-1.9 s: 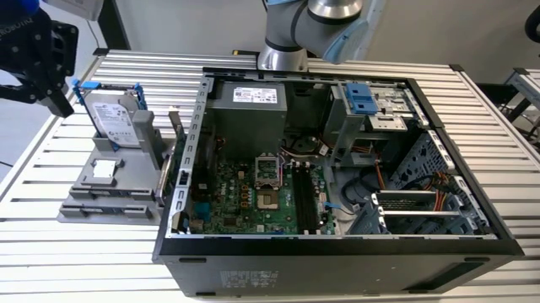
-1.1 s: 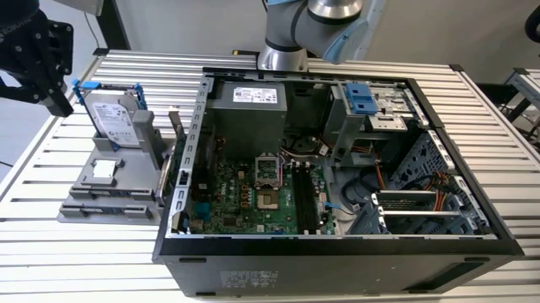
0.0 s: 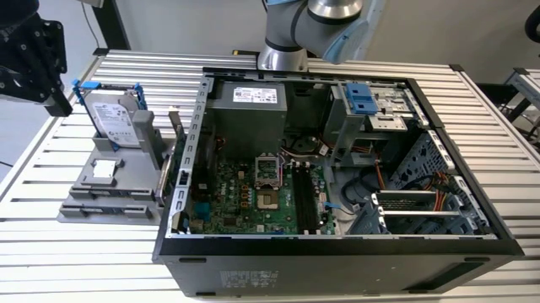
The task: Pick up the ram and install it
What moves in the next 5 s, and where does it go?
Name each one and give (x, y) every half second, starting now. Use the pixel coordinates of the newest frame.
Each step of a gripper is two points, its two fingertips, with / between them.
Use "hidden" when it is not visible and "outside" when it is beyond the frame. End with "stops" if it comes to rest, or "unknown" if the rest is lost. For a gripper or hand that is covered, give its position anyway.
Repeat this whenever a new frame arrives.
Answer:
gripper: (63, 112)/(63, 112) (62, 112)/(62, 112) (62, 112)/(62, 112) (68, 83)/(45, 129) (68, 83)/(45, 129) (68, 83)/(45, 130) (70, 85)/(44, 132) (71, 88)/(44, 135) (71, 89)/(44, 136) (74, 94)/(47, 141) (76, 99)/(51, 146)

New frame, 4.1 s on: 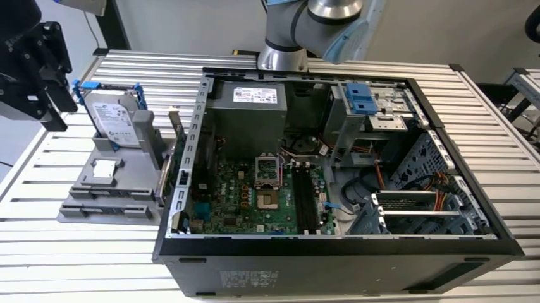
gripper: (72, 90)/(45, 137) (74, 95)/(48, 142) (76, 100)/(51, 147) (78, 100)/(54, 148) (80, 105)/(56, 152) (82, 111)/(58, 159) (83, 117)/(60, 165) (84, 122)/(62, 170) (85, 126)/(63, 173) (87, 131)/(66, 179) (90, 136)/(67, 185)

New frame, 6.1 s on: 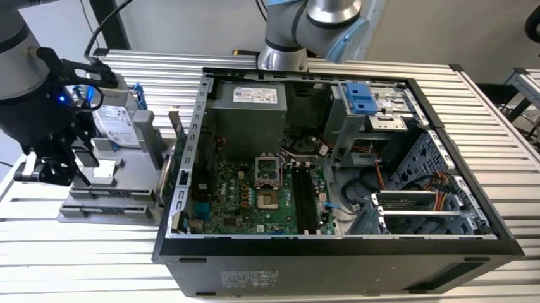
gripper: (95, 148)/(71, 196) (97, 153)/(74, 201) (99, 156)/(77, 204) (102, 160)/(80, 208) (104, 163)/(82, 211) (106, 166)/(84, 213) (108, 170)/(87, 216) (113, 178)/(92, 224) (114, 182)/(94, 227) stops

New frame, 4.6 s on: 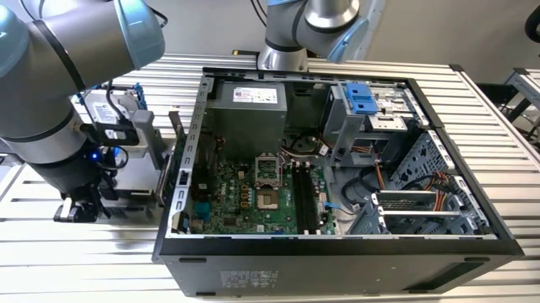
gripper: (115, 183)/(95, 229) (115, 183)/(95, 229) (108, 208)/(108, 208) (108, 208)/(108, 208) (108, 208)/(108, 208) (108, 208)/(108, 208) (108, 208)/(108, 208) (108, 209)/(108, 209) (108, 208)/(108, 208) (105, 205)/(105, 205) (103, 202)/(103, 202)

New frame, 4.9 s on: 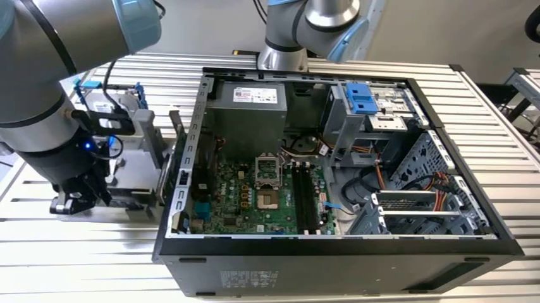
RAM stick: (100, 203) (98, 201) (96, 199) (95, 197) (93, 195) (92, 193) (90, 190) (88, 188) (87, 185) (85, 183) (84, 180)
gripper: (104, 202)/(104, 202) (102, 201)/(102, 201) (101, 199)/(101, 199) (99, 196)/(99, 196) (97, 194)/(97, 194) (95, 191)/(95, 191) (94, 189)/(94, 189) (92, 187)/(92, 187) (91, 185)/(91, 185) (89, 182)/(89, 182) (87, 179)/(87, 179)

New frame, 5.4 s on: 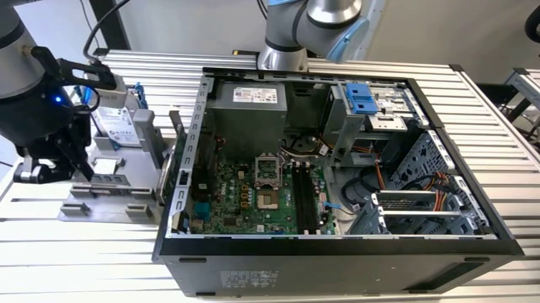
RAM stick: (83, 178) (81, 175) (79, 171) (77, 168) (75, 165) (72, 162) (70, 159) (68, 156) (66, 154) (64, 151) (62, 148)
gripper: (85, 177)/(85, 177) (83, 174)/(83, 174) (80, 171)/(80, 171) (78, 167)/(78, 167) (76, 164)/(76, 164) (74, 161)/(74, 161) (71, 158)/(71, 158) (69, 155)/(69, 155) (67, 152)/(67, 152) (66, 150)/(66, 150) (64, 147)/(64, 147)

